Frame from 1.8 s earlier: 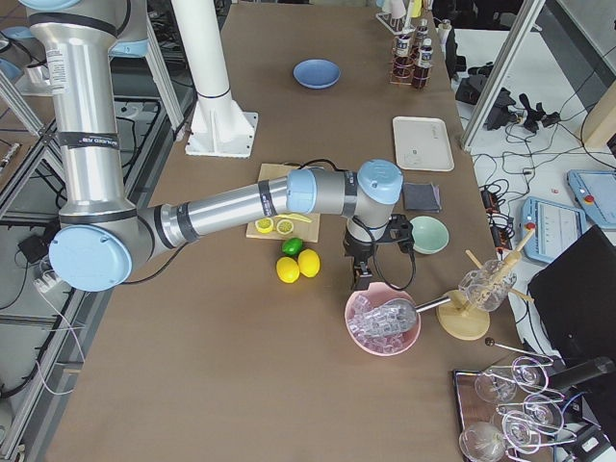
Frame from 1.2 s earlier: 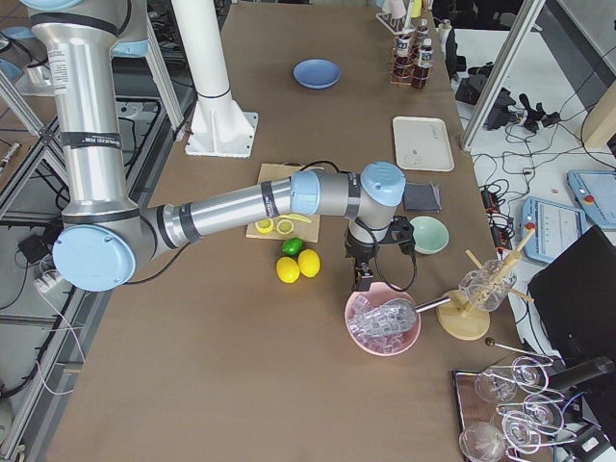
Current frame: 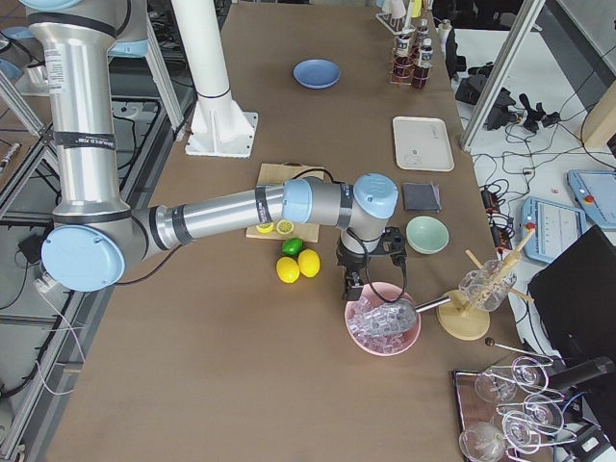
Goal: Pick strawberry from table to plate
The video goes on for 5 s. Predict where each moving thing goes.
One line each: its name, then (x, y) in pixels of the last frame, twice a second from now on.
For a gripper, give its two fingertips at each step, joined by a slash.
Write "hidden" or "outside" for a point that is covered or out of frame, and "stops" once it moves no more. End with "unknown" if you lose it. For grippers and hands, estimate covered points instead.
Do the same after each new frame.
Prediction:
blue plate: (317, 73) (317, 73) (317, 73) (317, 73) (317, 73) (317, 73) (317, 73) (317, 73) (319, 77) (322, 82) (325, 89)
right gripper: (352, 300)/(352, 294) (346, 306)/(346, 300) (339, 312)/(339, 306) (334, 316)/(334, 309) (334, 313)/(334, 306) (334, 310)/(334, 303) (335, 310)/(335, 303) (332, 311)/(332, 304) (333, 306)/(333, 300) (334, 302)/(334, 295) (339, 289)/(340, 282)
left gripper: outside outside outside outside outside (332, 34)/(332, 31) (328, 49)/(328, 46) (323, 64)/(323, 61) (324, 67)/(324, 64) (325, 69)/(325, 67) (327, 75)/(327, 73)

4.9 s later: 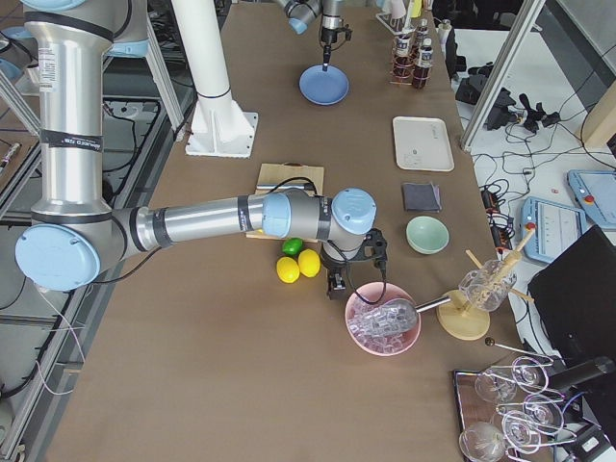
blue plate: (323, 85) (331, 100) (337, 115) (336, 122) (336, 130) stops
red strawberry: hidden hidden hidden hidden (368, 220) (368, 220) (369, 218) (363, 193) (351, 148) (342, 138) (336, 133)
right gripper: (335, 298)/(335, 292) (351, 264)/(352, 257) (365, 233)/(368, 227) (370, 227)/(373, 221) (375, 221)/(378, 215) (375, 229)/(377, 223) (373, 224)/(376, 219) (365, 197)/(368, 193) (352, 152)/(354, 148) (343, 142)/(345, 139) (338, 138)/(340, 134)
left gripper: (325, 71)/(325, 68) (330, 86)/(330, 83) (334, 100)/(334, 97) (333, 107)/(333, 104) (332, 113)/(332, 110) (333, 114)/(333, 111) (334, 114)/(334, 110) (341, 101)/(341, 97) (351, 77)/(351, 73) (359, 62)/(359, 58) (365, 51)/(365, 47)

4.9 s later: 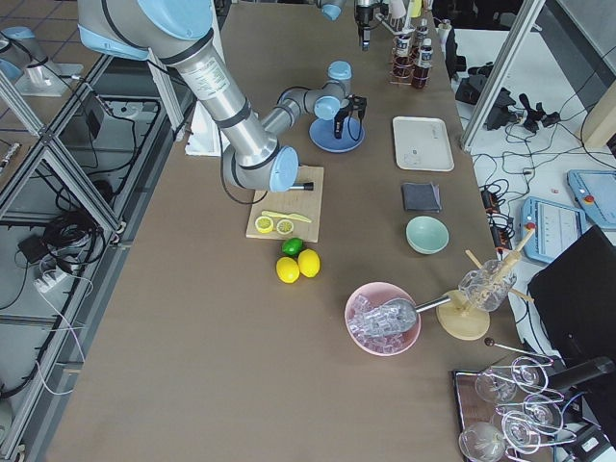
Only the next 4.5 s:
right gripper: (337, 139)/(339, 135) (340, 137)/(342, 133) (346, 141)/(347, 137) (366, 192)/(368, 187) (387, 243)/(388, 237) (393, 295)/(394, 288) (382, 330)/(382, 323) (374, 334)/(374, 326) (370, 333)/(370, 326) (369, 331)/(369, 323)

